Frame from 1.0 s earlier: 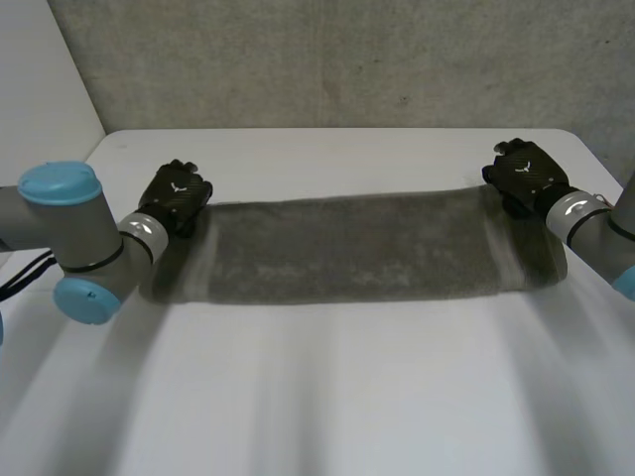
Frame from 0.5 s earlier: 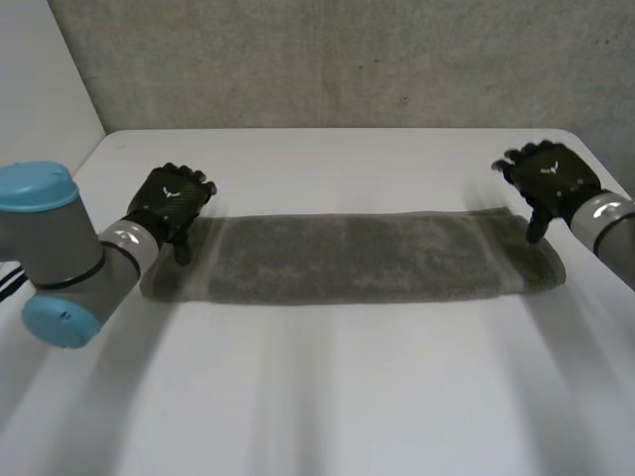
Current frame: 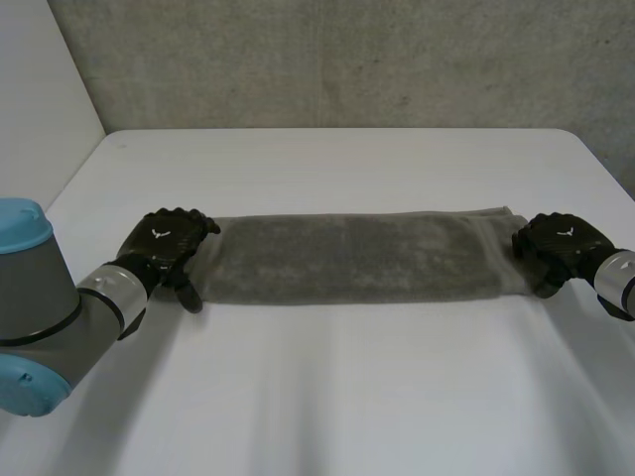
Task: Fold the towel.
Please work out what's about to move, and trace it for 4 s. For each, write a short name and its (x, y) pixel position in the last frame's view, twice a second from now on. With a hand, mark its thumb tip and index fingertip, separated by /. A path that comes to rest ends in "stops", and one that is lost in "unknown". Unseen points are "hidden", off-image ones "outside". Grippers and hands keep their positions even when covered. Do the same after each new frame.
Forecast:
gray towel: (359, 258) (385, 261) (346, 266) (334, 267) (334, 267) (378, 275) (399, 286) (386, 294) (373, 302)
left robot hand: (195, 308)/(218, 230) (191, 305)/(213, 226) (187, 305)/(208, 227) (223, 299)/(249, 219) (263, 320)/(288, 241) (272, 330)/(295, 249) (277, 335)/(300, 253) (295, 345)/(315, 264) (312, 354)/(329, 274)
right robot hand: (541, 294)/(517, 250) (600, 240)/(587, 209) (354, 254)/(323, 218) (418, 306)/(370, 237) (443, 311)/(406, 262) (482, 285)/(461, 252) (490, 281)/(472, 241) (454, 300)/(433, 247) (419, 320)/(395, 253)

